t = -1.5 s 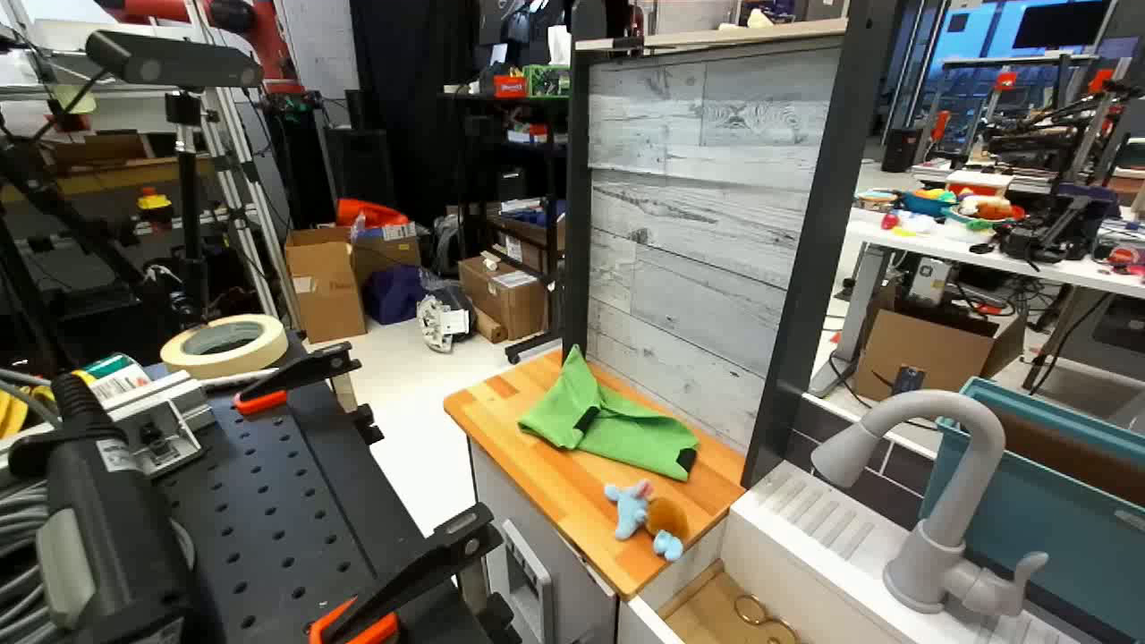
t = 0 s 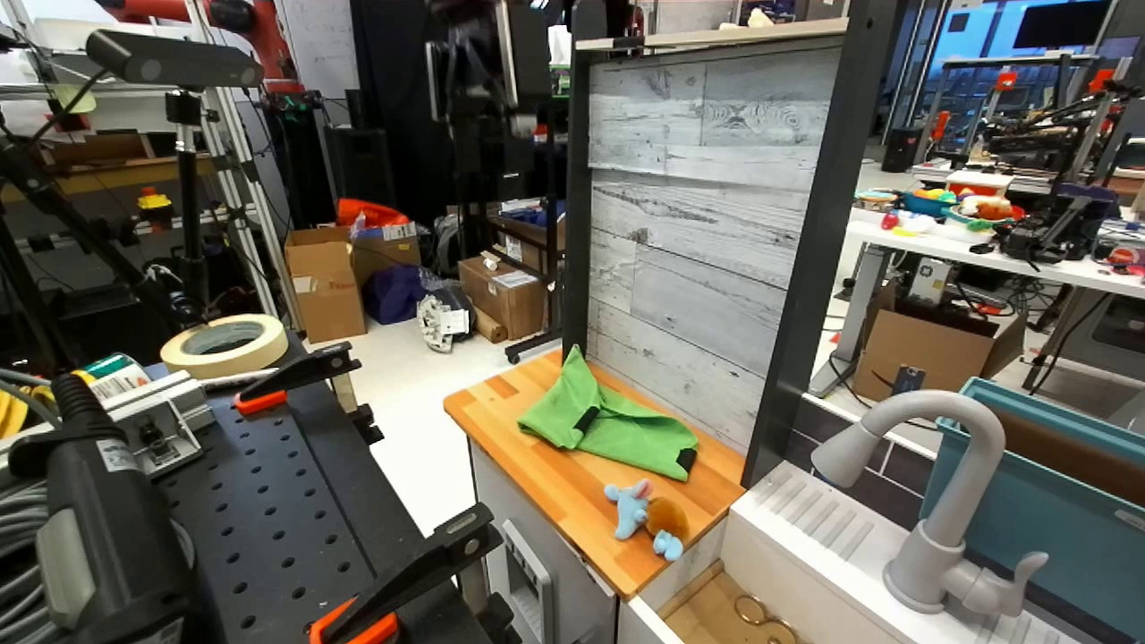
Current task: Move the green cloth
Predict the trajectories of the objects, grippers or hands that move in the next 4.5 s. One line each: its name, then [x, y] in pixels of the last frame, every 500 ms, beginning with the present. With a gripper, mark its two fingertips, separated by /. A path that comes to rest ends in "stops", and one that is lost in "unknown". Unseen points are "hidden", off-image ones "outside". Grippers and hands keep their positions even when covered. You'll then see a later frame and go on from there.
green cloth: [605, 424] [605, 424] [605, 424] [605, 424] [605, 424] [605, 424] [605, 424] [605, 424] [599, 422] [554, 406]
robot gripper: [472, 136]/[522, 138] [518, 190]/[565, 200] [564, 245]/[607, 263] [600, 298]/[638, 324] [589, 343]/[624, 375] [582, 372]/[619, 406] [589, 390]/[627, 424] [586, 397]/[619, 431] [579, 407]/[608, 434] [546, 396]/[574, 420]

